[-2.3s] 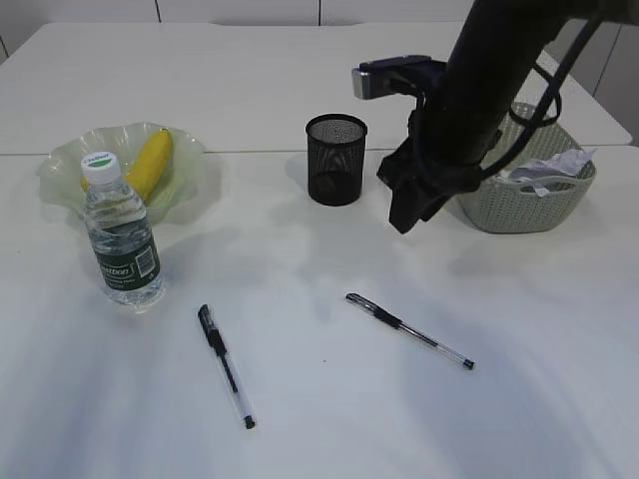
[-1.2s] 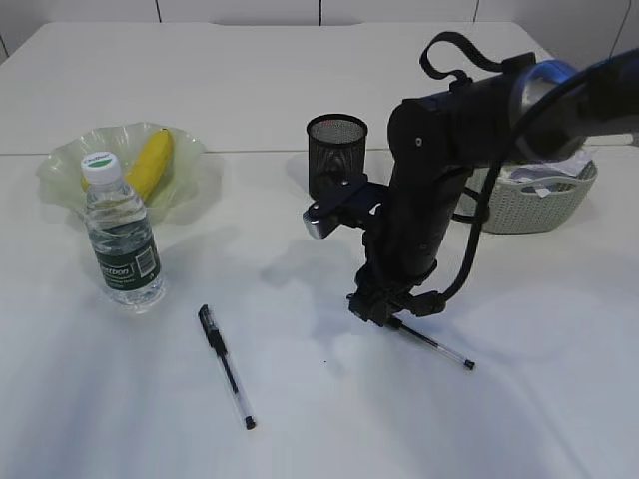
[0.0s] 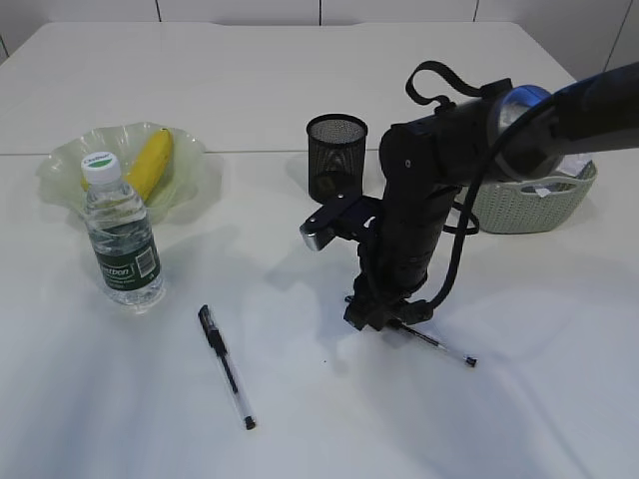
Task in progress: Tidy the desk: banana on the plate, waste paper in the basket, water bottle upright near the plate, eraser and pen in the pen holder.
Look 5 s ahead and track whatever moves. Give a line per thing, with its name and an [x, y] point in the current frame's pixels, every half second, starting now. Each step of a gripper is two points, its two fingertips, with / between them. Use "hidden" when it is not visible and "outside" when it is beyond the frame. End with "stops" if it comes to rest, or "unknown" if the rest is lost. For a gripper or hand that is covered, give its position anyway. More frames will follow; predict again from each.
black gel pen with clear barrel: [410, 330] [407, 305] [404, 279] [401, 254] [379, 214] [360, 174] [342, 125] [340, 104] [338, 82] [336, 64] [335, 75]
robot's right gripper: [373, 324]/[382, 312] [375, 324]/[380, 317] [371, 291]/[377, 284] [365, 240]/[371, 234] [346, 193]/[353, 187] [331, 154]/[338, 149] [316, 99]/[324, 94] [306, 40]/[315, 36] [311, 37]/[319, 33] [321, 41]/[329, 38] [323, 55]/[331, 53]

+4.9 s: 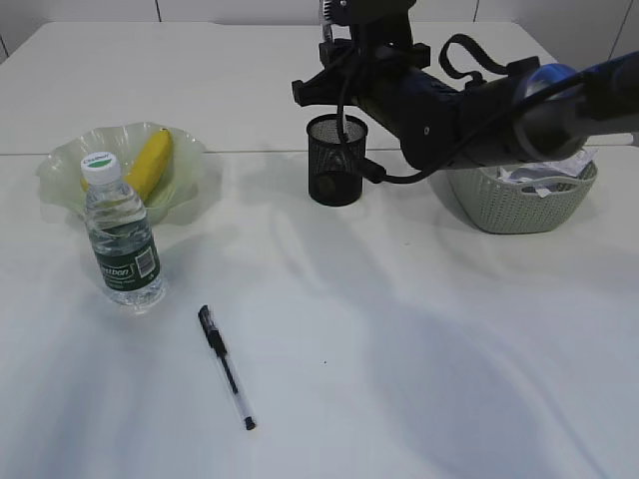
black gel pen with clear barrel: [335, 75] [331, 77] [333, 80] [340, 86] [342, 89] [335, 120] [345, 147] stops
robot's right gripper: [322, 56]/[330, 53] [319, 56]/[328, 53] [326, 55]/[334, 53] [334, 57]/[342, 55] [332, 61]/[340, 59] [322, 67]/[342, 62] [320, 71]/[341, 66] [324, 26]/[347, 20] outside outside [421, 10]/outside

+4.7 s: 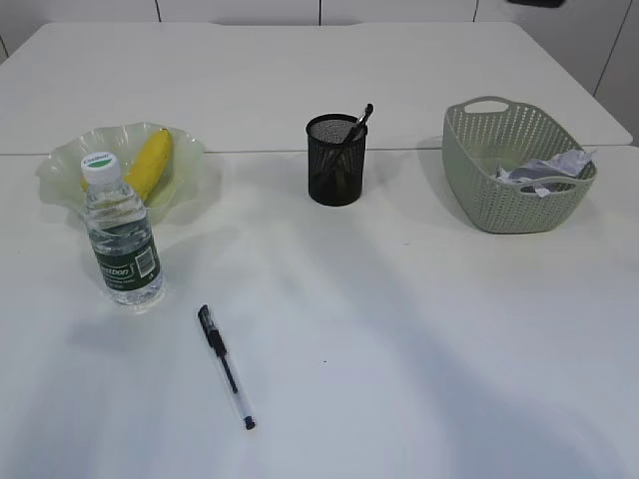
robot's left gripper: outside outside outside outside [37, 254]/[85, 229] [126, 304]/[172, 282] [141, 332]/[186, 308] [185, 336]/[229, 317] [171, 320]/[217, 317] [177, 315]/[223, 304] [188, 331]/[233, 317]
robot's right gripper: outside [445, 22]/[474, 11] [514, 16]/[544, 4] outside outside [546, 5]/outside [543, 10]/[573, 2] [539, 9]/[569, 2] stops

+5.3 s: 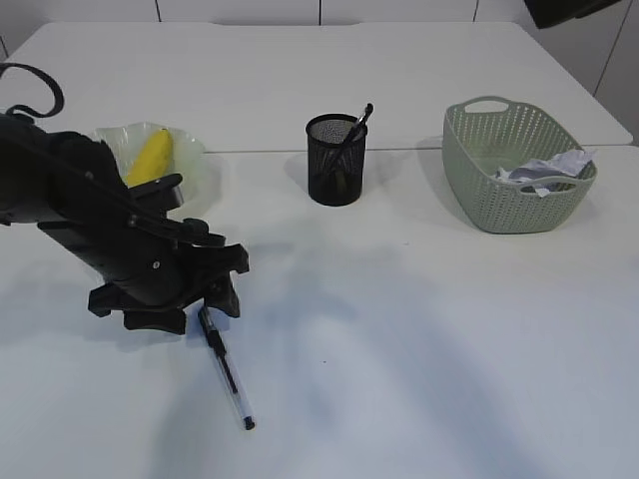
robot's left gripper: [200, 327]/[243, 313] [200, 344]/[243, 330] [205, 348]/[248, 337] [188, 309]/[235, 304] [113, 213]/[167, 212] outside/[13, 145] outside outside outside outside outside
robot's right gripper: [537, 9]/[567, 2] [537, 9]/[567, 2] [537, 9]/[567, 2] [536, 9]/[565, 1] [508, 0]/outside [378, 131]/[406, 117] [282, 250]/[312, 224] [214, 319]/[245, 294] [191, 355]/[218, 332] [187, 341]/[212, 320] [195, 333]/[220, 314]

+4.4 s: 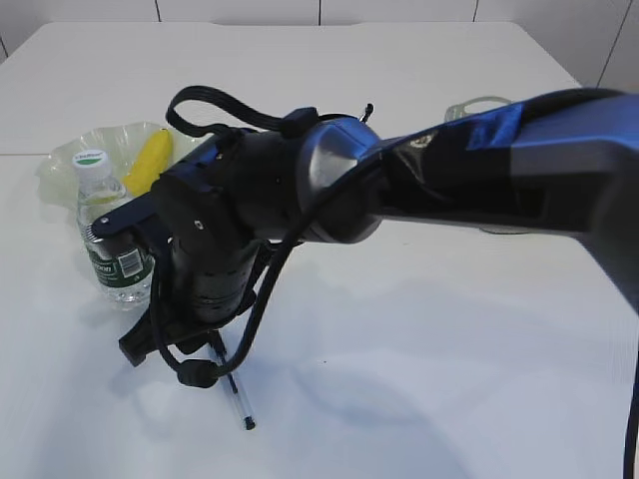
black gel pen with clear barrel: [227, 367] [227, 367] [227, 367] [227, 367] [227, 367] [226, 367] [227, 365] [234, 355] [225, 329] [216, 304] [217, 253]
robot's right gripper: [183, 343]/[209, 322] [204, 332]/[228, 313] [185, 333]/[209, 315] [190, 342]/[214, 324] [194, 328]/[217, 311] [187, 337]/[211, 321] [189, 334]/[205, 324] [193, 333]/[203, 326] [184, 314]/[195, 307] [163, 286]/[174, 279] [146, 216]/[158, 209]

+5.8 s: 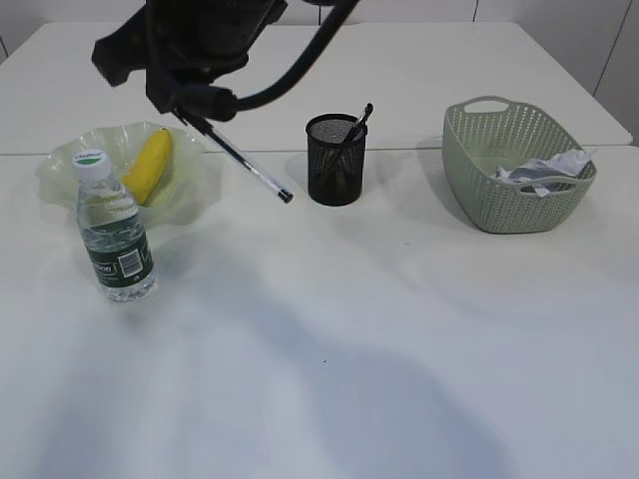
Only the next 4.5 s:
black gel pen with clear barrel: [229, 151] [264, 64] [298, 30] [321, 7] [318, 7] [332, 19] [324, 48] [318, 65] [326, 72] [330, 77]
robot's right gripper: [161, 102]/[174, 96] [207, 8]/[220, 3] outside outside outside outside [302, 2]/outside [301, 22]/[311, 19] [318, 37]/[327, 34] [319, 45]/[328, 42]

